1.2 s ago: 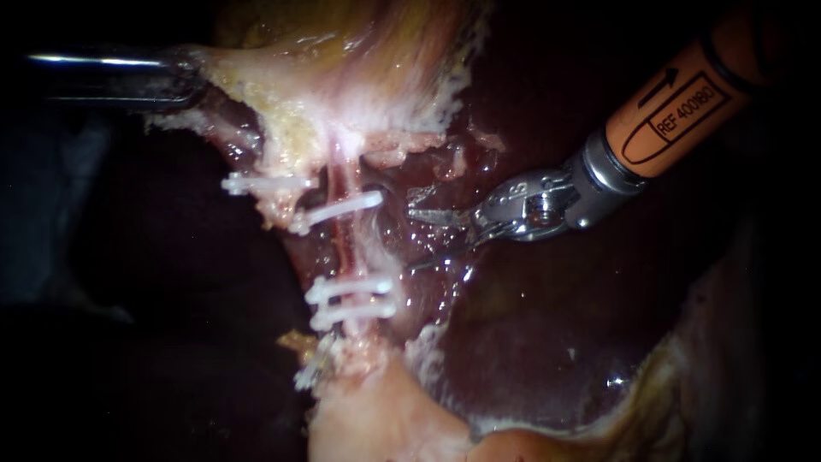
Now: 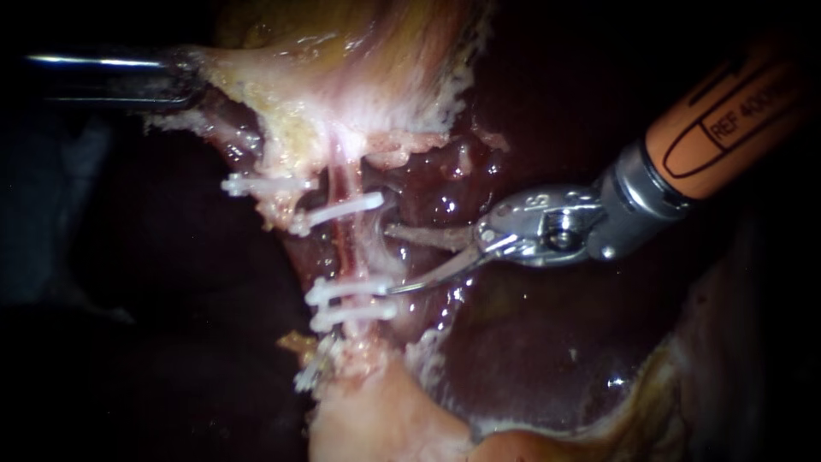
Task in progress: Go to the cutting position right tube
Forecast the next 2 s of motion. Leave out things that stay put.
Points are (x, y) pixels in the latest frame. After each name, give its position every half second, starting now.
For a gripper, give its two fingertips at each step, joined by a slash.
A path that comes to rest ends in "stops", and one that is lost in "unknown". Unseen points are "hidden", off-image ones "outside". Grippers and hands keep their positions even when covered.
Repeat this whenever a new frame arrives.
right gripper: (384, 230)/(386, 293) (346, 234)/(343, 287) (313, 240)/(310, 292) (282, 246)/(284, 303) (251, 253)/(258, 315)

